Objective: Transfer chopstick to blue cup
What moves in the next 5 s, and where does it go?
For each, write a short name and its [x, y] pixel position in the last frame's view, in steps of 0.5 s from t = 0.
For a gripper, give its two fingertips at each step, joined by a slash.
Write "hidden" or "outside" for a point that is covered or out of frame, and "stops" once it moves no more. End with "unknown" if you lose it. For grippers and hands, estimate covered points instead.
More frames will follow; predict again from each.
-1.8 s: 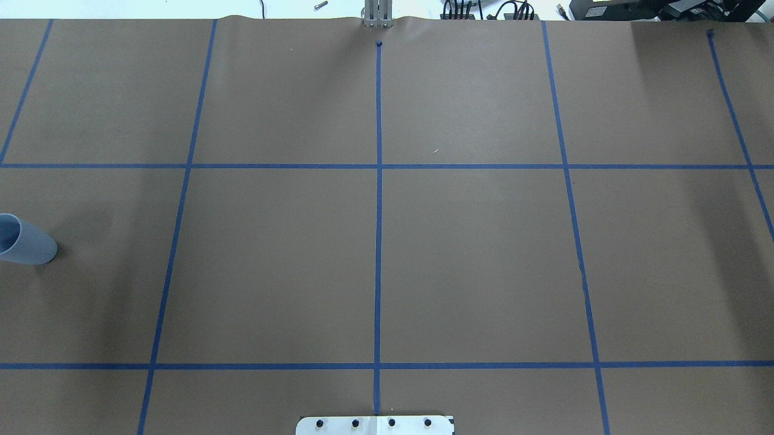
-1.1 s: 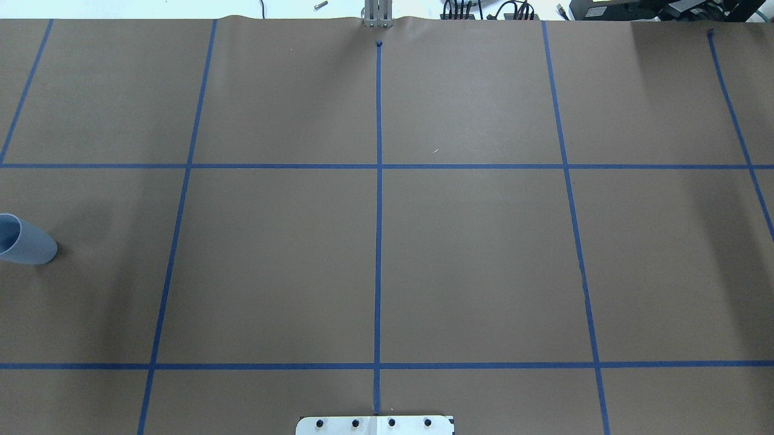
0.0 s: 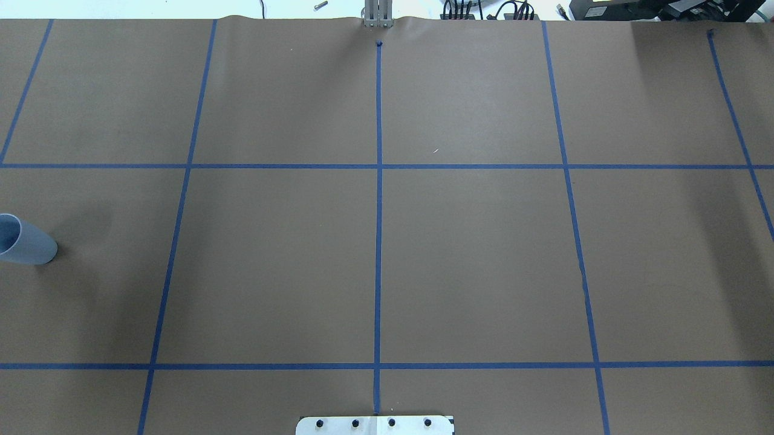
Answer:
blue cup: [24, 240] [24, 240] [24, 240] [24, 240] [28, 232] [57, 189] [180, 141] [320, 155] [370, 169] [376, 184] [375, 185]
robot's left gripper: outside outside outside outside/[14, 237] outside/[6, 240] [23, 196]/[25, 196] [150, 135]/[152, 134] [308, 158]/[310, 157] [351, 175]/[353, 174] [355, 188]/[366, 185] [342, 173]/[383, 158]

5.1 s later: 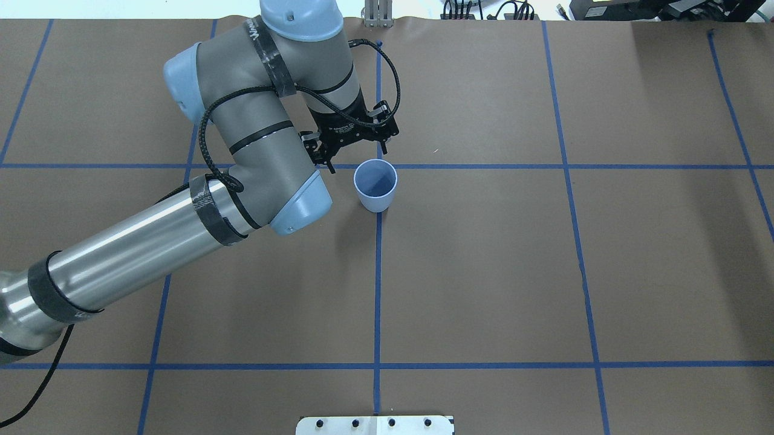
robot's left gripper: [335, 168]/[381, 151] [323, 167]/[370, 149] [315, 168]/[362, 151] stops

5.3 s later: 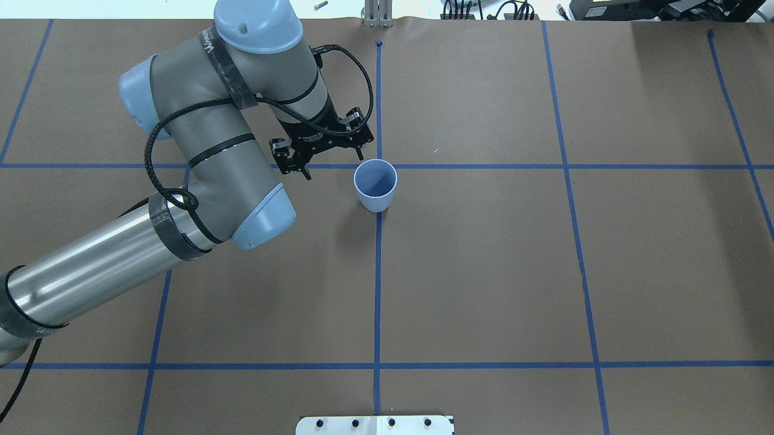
pink chopstick: hidden hidden hidden hidden hidden [624, 92] [519, 107] [440, 114] [391, 123] [373, 136] [375, 151]
robot's left gripper: [311, 173]/[358, 156] [307, 176]/[353, 159] [302, 178]/[349, 161] [275, 148]/[323, 135] [179, 111]/[229, 109] [78, 86]/[128, 92] outside/[42, 73] outside/[25, 75] stops
robot's right gripper: outside outside outside outside outside [634, 43]/[639, 44] [519, 74]/[525, 75] [439, 86]/[445, 86] [381, 80]/[387, 81] [368, 107]/[374, 107] [371, 124]/[376, 124]

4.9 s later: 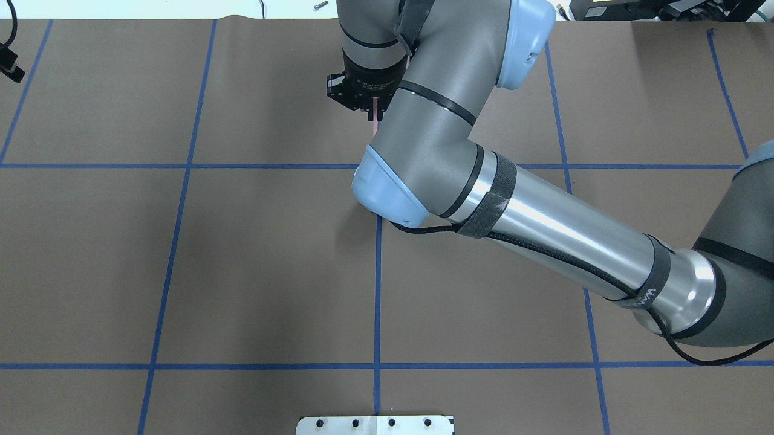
robot's left gripper: outside/[21, 78] outside/[21, 79] outside/[21, 79] outside/[16, 77] outside/[3, 82] outside outside outside outside outside outside
robot's right gripper: [371, 120]/[376, 120] [370, 133]/[376, 133] [356, 132]/[385, 132] [356, 104]/[411, 105] [460, 64]/[515, 69] [604, 83]/[658, 84] [771, 137]/outside outside outside stops

